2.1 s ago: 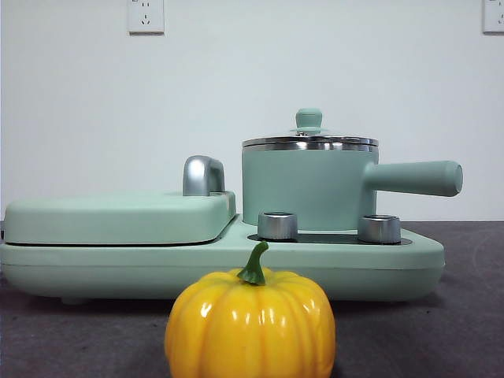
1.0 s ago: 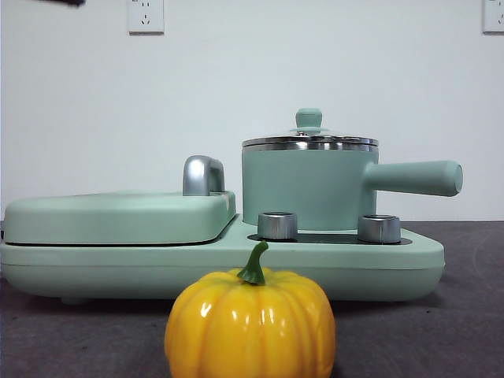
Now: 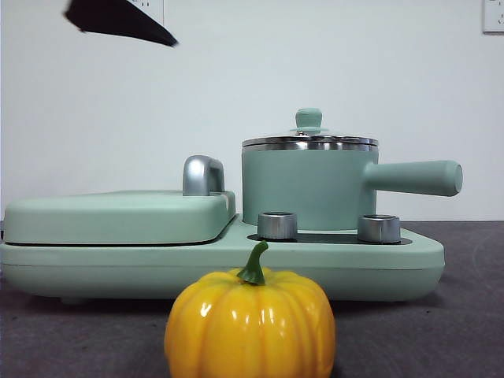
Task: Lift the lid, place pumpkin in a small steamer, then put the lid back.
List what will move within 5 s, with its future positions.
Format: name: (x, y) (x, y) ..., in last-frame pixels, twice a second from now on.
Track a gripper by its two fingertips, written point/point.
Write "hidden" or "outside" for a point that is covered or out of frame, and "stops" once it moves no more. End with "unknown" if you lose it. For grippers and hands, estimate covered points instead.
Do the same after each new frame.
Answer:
glass lid with green knob: (310, 134) (310, 134) (310, 134) (311, 134) (310, 130) (290, 85) (225, 9) (154, 1) (125, 0) (116, 0) (111, 0)
left gripper: (176, 44)/(223, 0) (249, 88)/(300, 55) (291, 123)/(342, 107) (300, 129)/(338, 123) (303, 123)/(327, 121) (302, 115)/(325, 112) outside outside outside outside outside
right gripper: outside outside outside outside outside outside outside outside (335, 48)/(411, 118) (240, 148)/(349, 192) (173, 236)/(305, 252)

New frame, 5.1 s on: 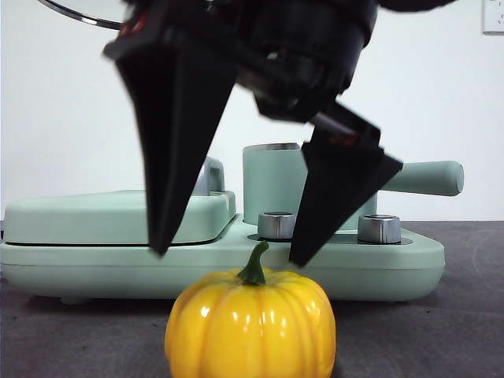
glass lid with green knob: (110, 0) (110, 0) (110, 0) (105, 0) (95, 0) stops
small yellow pumpkin: (250, 329) (248, 331) (247, 316) (241, 216) (267, 94) (310, 96) (315, 149) (308, 169) hidden hidden hidden
right gripper: (159, 254)/(296, 265) (163, 370)/(306, 329) (180, 359)/(305, 329) (174, 243)/(292, 231) (221, 105)/(305, 124) (276, 106)/(335, 120) (286, 161)/(343, 165) (280, 187)/(337, 187) (278, 198)/(335, 198) (274, 198)/(334, 198) (269, 175)/(331, 176)

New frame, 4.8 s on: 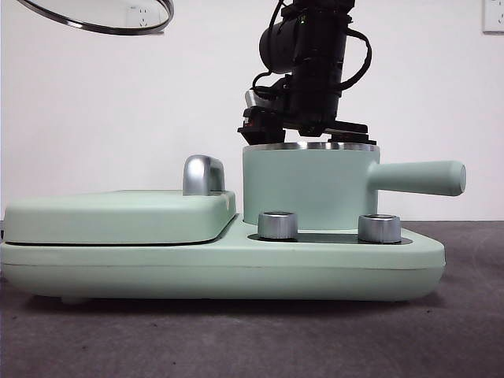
glass lid with green knob: (92, 0) (93, 1) (96, 16) (140, 46) (238, 68) (311, 107) (314, 122) (312, 130) (310, 133) stops
left gripper: outside outside outside (142, 35)/(170, 31) (233, 54)/(259, 50) (306, 95)/(330, 91) (309, 110)/(333, 107) (306, 121)/(330, 119) (305, 127)/(328, 124) stops
right gripper: (269, 197)/(332, 198) (271, 136)/(331, 139) (310, 54)/(378, 65) outside outside outside outside outside outside outside outside

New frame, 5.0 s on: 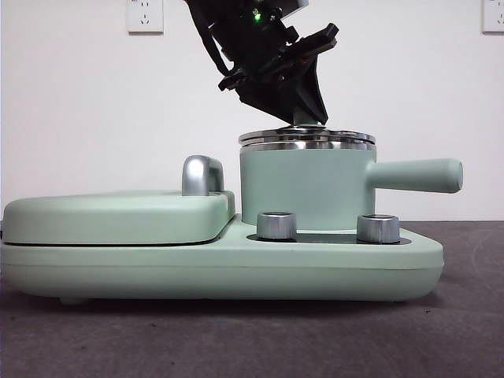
left gripper: (301, 126)/(325, 124) (305, 126)/(329, 124) (311, 125)/(336, 123) (285, 80)/(339, 72) (254, 6)/(307, 0) outside outside outside outside outside outside

